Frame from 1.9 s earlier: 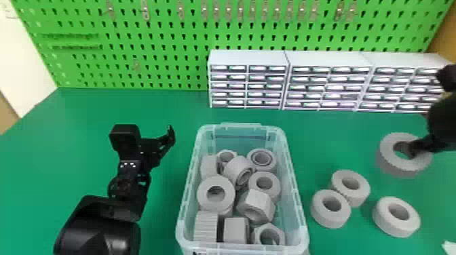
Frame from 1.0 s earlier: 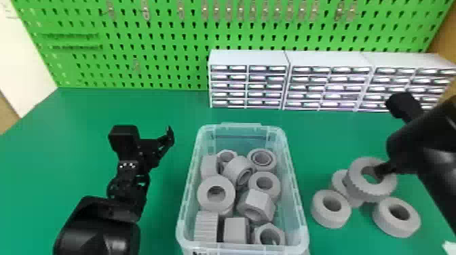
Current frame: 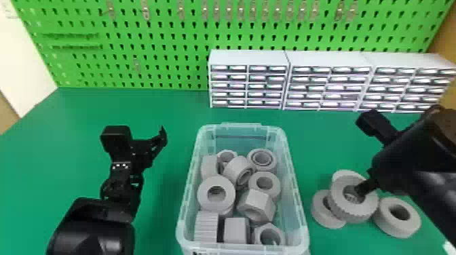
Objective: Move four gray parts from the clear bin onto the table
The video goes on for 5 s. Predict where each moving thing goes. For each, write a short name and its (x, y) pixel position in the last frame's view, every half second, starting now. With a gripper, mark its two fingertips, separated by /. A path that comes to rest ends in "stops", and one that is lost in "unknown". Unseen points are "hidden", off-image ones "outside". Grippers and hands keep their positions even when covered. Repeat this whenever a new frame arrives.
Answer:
large ribbed gray ring: (353, 199) (343, 206) (334, 212) (327, 216) (320, 220) (315, 224) (317, 228) (325, 230) (333, 230) stops
small gray ring: (331, 209) hidden hidden hidden hidden (331, 209) (331, 208) (333, 204) (334, 201) stops
left gripper: (120, 129)/(162, 127) (119, 129)/(161, 126) (118, 128)/(160, 125) (120, 125)/(162, 123) (123, 122)/(165, 121) (125, 120)/(167, 119) (126, 119)/(168, 118) (128, 119)/(170, 118) (131, 121)/(173, 119) stops
right gripper: (355, 192)/(369, 186) (345, 199)/(358, 191) (335, 205)/(348, 196) (327, 209)/(341, 199) (320, 213)/(334, 203) (314, 217)/(328, 207) (317, 221)/(331, 210) (325, 222)/(339, 212) (332, 223)/(347, 213) (331, 227)/(345, 216) (332, 214)/(342, 207)

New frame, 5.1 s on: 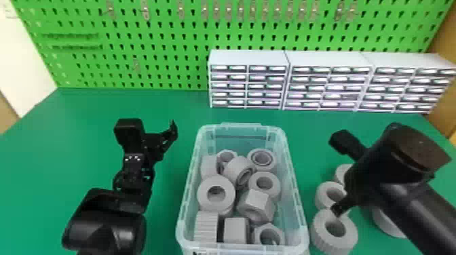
left gripper: (131, 122)/(173, 120) (135, 123)/(176, 121) (139, 124)/(180, 122) (140, 126)/(181, 124) stops
right gripper: (333, 212)/(342, 206) (340, 177)/(345, 173) (348, 143)/(352, 139) (360, 134)/(363, 129) (369, 126)/(372, 121) (361, 113)/(364, 108) (353, 100)/(356, 96) (330, 80)/(331, 75) (315, 66)/(318, 62) (322, 72)/(325, 68) (329, 85)/(333, 81)

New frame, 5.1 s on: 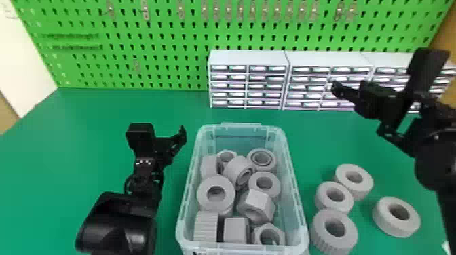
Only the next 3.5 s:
left gripper: (141, 127)/(182, 125) (140, 124)/(182, 121) (140, 121)/(182, 118) (139, 118)/(182, 115) (142, 116)/(184, 114) (143, 115)/(186, 113) (142, 115)/(185, 112) (139, 113)/(182, 110)
right gripper: (331, 88)/(336, 84) (342, 98)/(357, 96) (353, 108)/(378, 108) (363, 118)/(400, 120) (361, 114)/(398, 116) (358, 112)/(396, 114) (357, 113)/(394, 113) (353, 112)/(389, 113)

